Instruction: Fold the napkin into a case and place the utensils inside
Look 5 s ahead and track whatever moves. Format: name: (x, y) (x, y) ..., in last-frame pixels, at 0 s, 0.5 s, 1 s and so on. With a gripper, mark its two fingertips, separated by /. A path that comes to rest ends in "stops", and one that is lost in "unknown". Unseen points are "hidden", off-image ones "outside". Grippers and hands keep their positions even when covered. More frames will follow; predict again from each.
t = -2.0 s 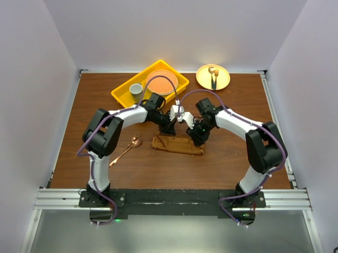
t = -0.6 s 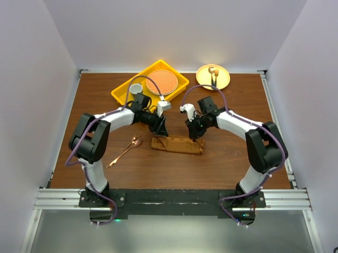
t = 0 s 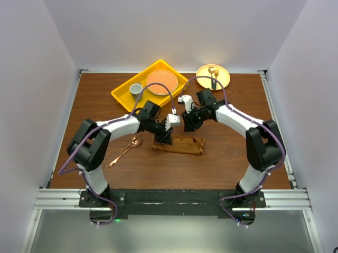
robot's right gripper: (185, 131)/(187, 129) (187, 141)/(192, 134) (186, 140)/(189, 135) (187, 143)/(189, 138) (186, 144)/(188, 139) (186, 143)/(188, 140) (187, 144)/(188, 142) (187, 144)/(189, 142) (189, 145)/(192, 142) (187, 148)/(190, 146) (185, 147)/(190, 145)

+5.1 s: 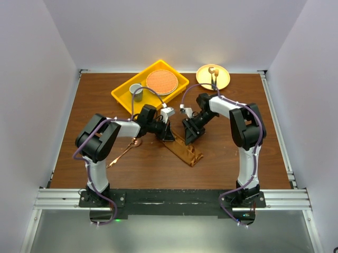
brown cloth napkin: (180, 147) (180, 147) (180, 147) (180, 146) (180, 146) (181, 143) (185, 137) (188, 132) (186, 133) (181, 143) (181, 152)
robot's left gripper: (174, 139)/(174, 139) (174, 139)/(174, 139) (174, 139)/(174, 139) (175, 138)/(175, 138) (175, 138)/(175, 138) (173, 134)/(175, 136) (161, 121)/(164, 123) (155, 121)/(159, 123) (152, 123)/(156, 125) (151, 125)/(154, 127) (148, 128)/(151, 130)
robot's right gripper: (186, 144)/(192, 142) (188, 142)/(194, 138) (183, 148)/(189, 145) (183, 149)/(188, 148) (186, 148)/(187, 148) (186, 147)/(186, 147) (190, 140)/(190, 140) (198, 129)/(198, 129) (194, 133)/(194, 133) (188, 134)/(188, 134) (189, 153)/(189, 151)

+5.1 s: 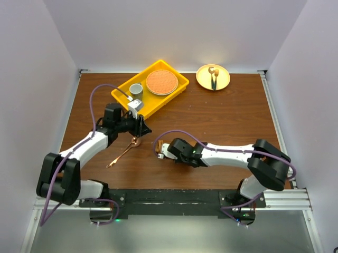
brown cloth napkin: (181, 153) (182, 153) (183, 151) (183, 151) (182, 153) (181, 153) (180, 149) (181, 149) (180, 151) (176, 145) (174, 140)
robot's left gripper: (148, 128)/(151, 130) (145, 133)/(147, 135) (156, 138)/(157, 139) (163, 144)/(163, 144) (167, 151)/(167, 151) (164, 155)/(164, 155) (164, 139)/(165, 141) (161, 149)/(162, 150) (158, 151)/(158, 152) (166, 138)/(166, 139) (164, 134)/(166, 137)
robot's right gripper: (190, 155)/(190, 151) (183, 165)/(185, 152) (205, 139)/(208, 132) (207, 146)/(209, 141) (207, 157)/(208, 152) (205, 166)/(206, 161) (201, 149)/(205, 139) (204, 143)/(206, 138) (202, 162)/(203, 157) (192, 166)/(194, 158) (181, 167)/(183, 157)

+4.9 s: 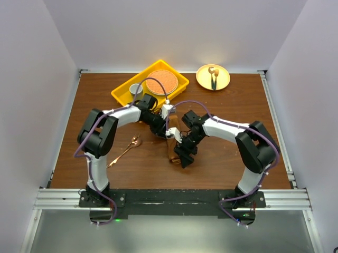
copper spoon: (126, 152) (126, 152) (126, 152) (126, 152) (126, 152) (126, 152) (126, 152) (137, 128) (162, 106) (165, 110) (166, 116)
robot's left gripper: (166, 135)/(167, 137) (152, 120)/(155, 123) (133, 125)/(137, 128) (126, 139)/(129, 142) (129, 144)/(131, 148) (130, 146)/(132, 149) (133, 149)/(133, 149) (143, 126)/(143, 126) (166, 89)/(166, 89) (168, 96)/(168, 96) (168, 105)/(168, 105)
robot's right gripper: (182, 167)/(184, 158) (181, 149)/(181, 143) (174, 153)/(175, 150) (165, 154)/(167, 149) (161, 133)/(165, 126) (172, 126)/(176, 120) (173, 127)/(177, 120) (175, 125)/(180, 119) (193, 116)/(201, 111) (196, 117)/(204, 113) (196, 117)/(204, 113)

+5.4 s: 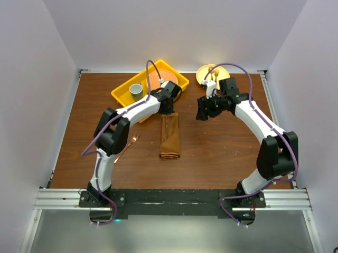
brown cloth napkin: (170, 136) (169, 142) (168, 143) (168, 144) stops
copper spoon: (167, 121) (166, 128) (165, 130) (164, 133) (164, 139) stops
copper fork: (126, 150) (126, 150) (126, 150) (126, 150) (126, 150) (126, 150) (126, 150) (126, 150) (127, 148) (139, 139) (165, 119)
robot's left gripper: (167, 113)/(167, 113) (166, 122)/(166, 122) (165, 124)/(165, 124) (164, 127)/(164, 127) (162, 133)/(164, 133) (151, 115)/(158, 116) (125, 130)/(130, 134) (127, 140)/(131, 143) (129, 143)/(130, 143) (153, 111)/(153, 111) (172, 101)/(172, 101)
robot's right gripper: (197, 118)/(205, 114) (197, 121)/(205, 117) (194, 122)/(200, 121) (182, 124)/(187, 124) (182, 122)/(187, 122) (183, 119)/(188, 118) (186, 119)/(192, 118) (187, 119)/(193, 118) (188, 120)/(194, 118) (189, 120)/(196, 118) (193, 123)/(200, 121)

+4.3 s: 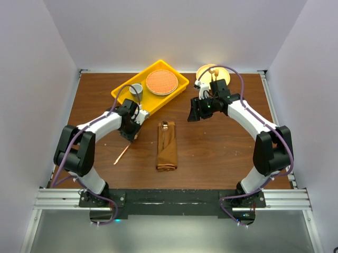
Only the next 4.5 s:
copper fork: (128, 147) (154, 128) (171, 118) (168, 129) (168, 137) (168, 141) (169, 144) stops
robot's left gripper: (132, 141)/(132, 141) (171, 94)/(171, 94) (170, 111)/(170, 111) (169, 120)/(169, 120) (168, 128)/(168, 128) (170, 134)/(170, 134) (170, 138)/(170, 138) (164, 129)/(173, 129) (113, 78)/(132, 77) (95, 121)/(113, 124)
robot's right gripper: (188, 120)/(195, 118) (192, 123)/(199, 121) (194, 122)/(201, 120) (194, 122)/(201, 120) (194, 122)/(201, 120) (194, 124)/(201, 122) (195, 124)/(202, 122) (196, 122)/(203, 120) (202, 113)/(217, 106) (213, 130)/(228, 126)

